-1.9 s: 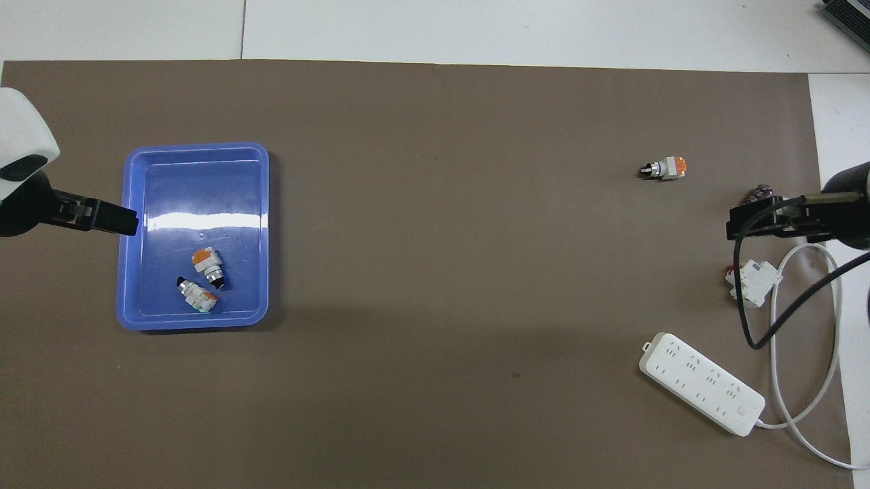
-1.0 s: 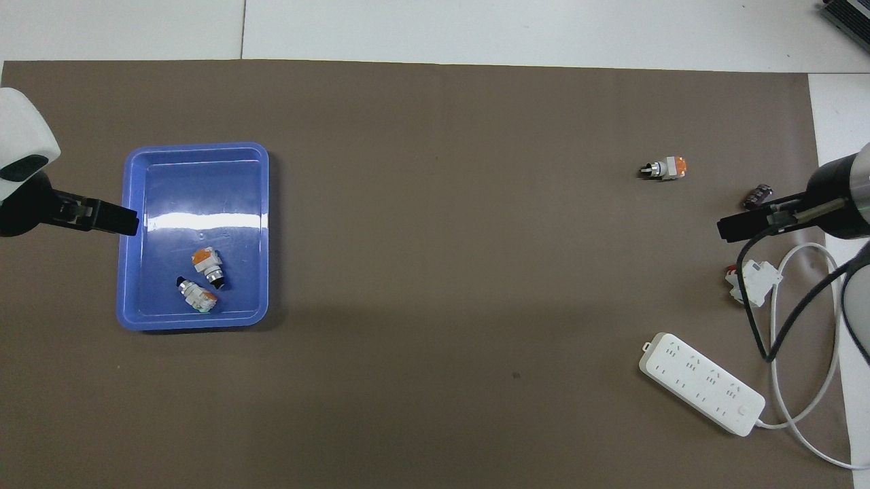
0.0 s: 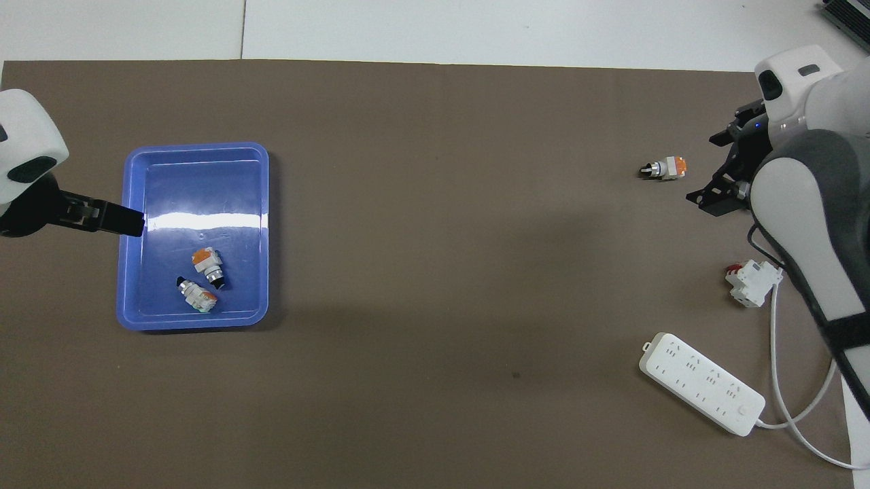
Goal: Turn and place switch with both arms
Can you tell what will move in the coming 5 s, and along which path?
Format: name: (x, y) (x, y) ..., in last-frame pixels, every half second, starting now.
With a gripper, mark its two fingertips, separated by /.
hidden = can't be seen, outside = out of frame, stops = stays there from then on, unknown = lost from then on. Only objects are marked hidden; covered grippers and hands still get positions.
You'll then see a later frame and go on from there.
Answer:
white and orange rotary switch: (665, 168) (665, 168) (665, 168) (665, 168) (665, 168) (665, 170) (656, 178) (626, 188) (586, 204) (540, 236) (526, 256)
robot's left gripper: (136, 226)/(63, 214) (148, 233)/(77, 220) (149, 238)/(79, 225) (149, 237)/(79, 224) (152, 239)/(82, 227) (158, 252)/(95, 241) (228, 263)/(174, 261) (297, 254)/(256, 264) (391, 210)/(366, 232) (449, 191)/(436, 217) (475, 202)/(466, 228)
robot's right gripper: (714, 143)/(693, 196) (680, 136)/(678, 185) (666, 146)/(671, 190) (671, 140)/(679, 184) (664, 148)/(673, 191) (668, 159)/(675, 196) (663, 171)/(665, 190) (640, 179)/(644, 199) (589, 197)/(595, 221) (544, 225)/(551, 253) (529, 243)/(535, 274)

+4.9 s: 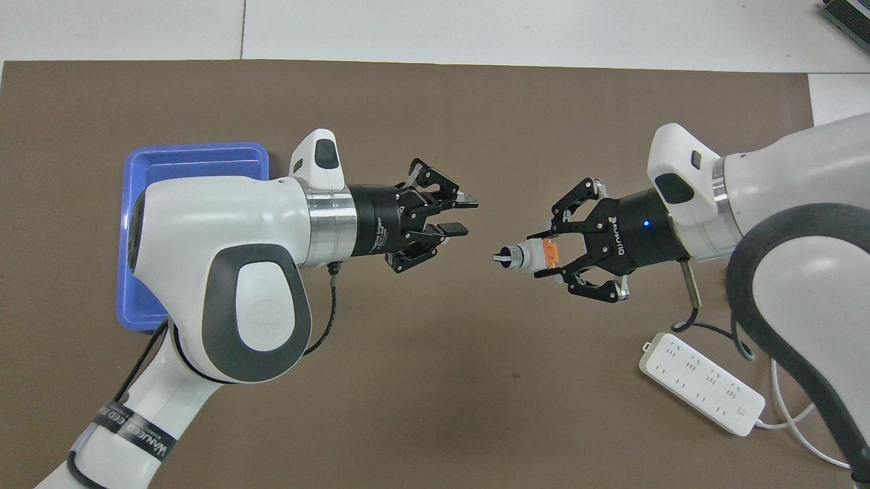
robot's left gripper: (474, 200)/(465, 226) (441, 193)/(435, 220) (437, 208)/(435, 237) (473, 271)/(470, 306) (469, 248)/(474, 288) (474, 251)/(480, 290) (479, 250)/(486, 289) (488, 255)/(494, 285) (488, 264)/(490, 271) stops
robot's right gripper: (532, 242)/(538, 273) (518, 248)/(524, 278) stops

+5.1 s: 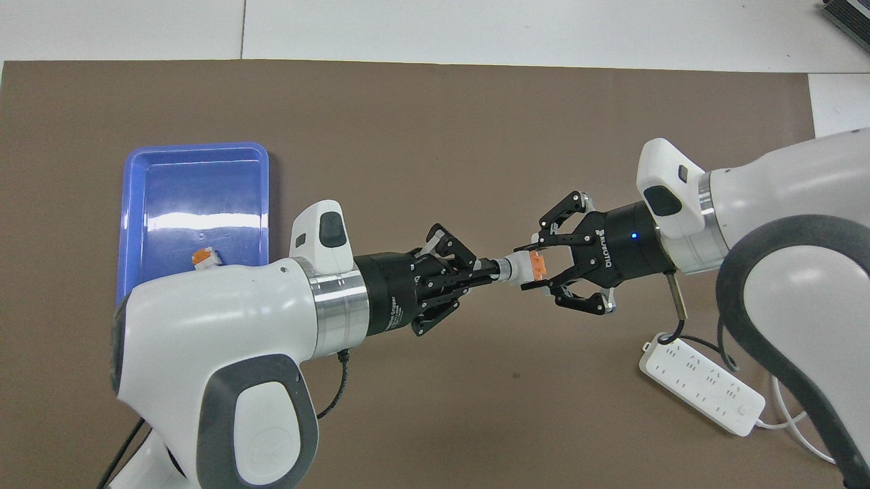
white and orange rotary switch: (518, 268) (518, 268) (519, 264) (520, 262) (521, 262) (492, 247) (459, 229) (300, 214) (190, 228) (167, 255) (146, 284)
robot's left gripper: (490, 264)/(488, 270) (492, 264)/(488, 268) (495, 262)/(490, 264) (497, 261)/(491, 262) (497, 261)/(492, 261) (496, 261)/(491, 261) (436, 225)/(431, 226) (257, 193)/(252, 195) (160, 219)/(154, 219) (135, 242)/(118, 243) (120, 212)/(58, 213)
robot's right gripper: (519, 255)/(525, 285) (519, 254)/(525, 285) (521, 251)/(526, 282) (521, 250)/(527, 280) (522, 249)/(527, 280) (531, 215)/(539, 283) (549, 204)/(556, 273) (598, 195)/(600, 261) (661, 157)/(637, 222) (699, 157)/(649, 201) (780, 156)/(715, 178)

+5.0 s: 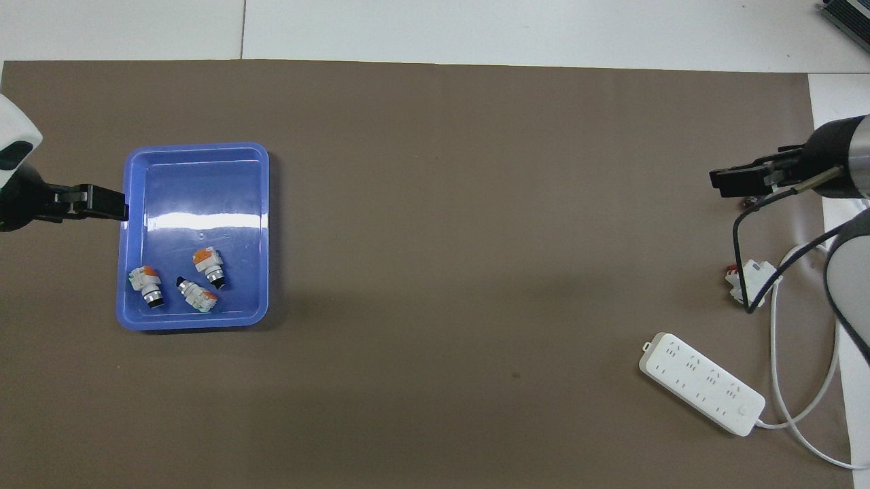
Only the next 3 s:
robot's right gripper: (782, 156)/(717, 178) (811, 203)/(739, 207) (839, 221)/(761, 219) (813, 225)/(736, 222) stops

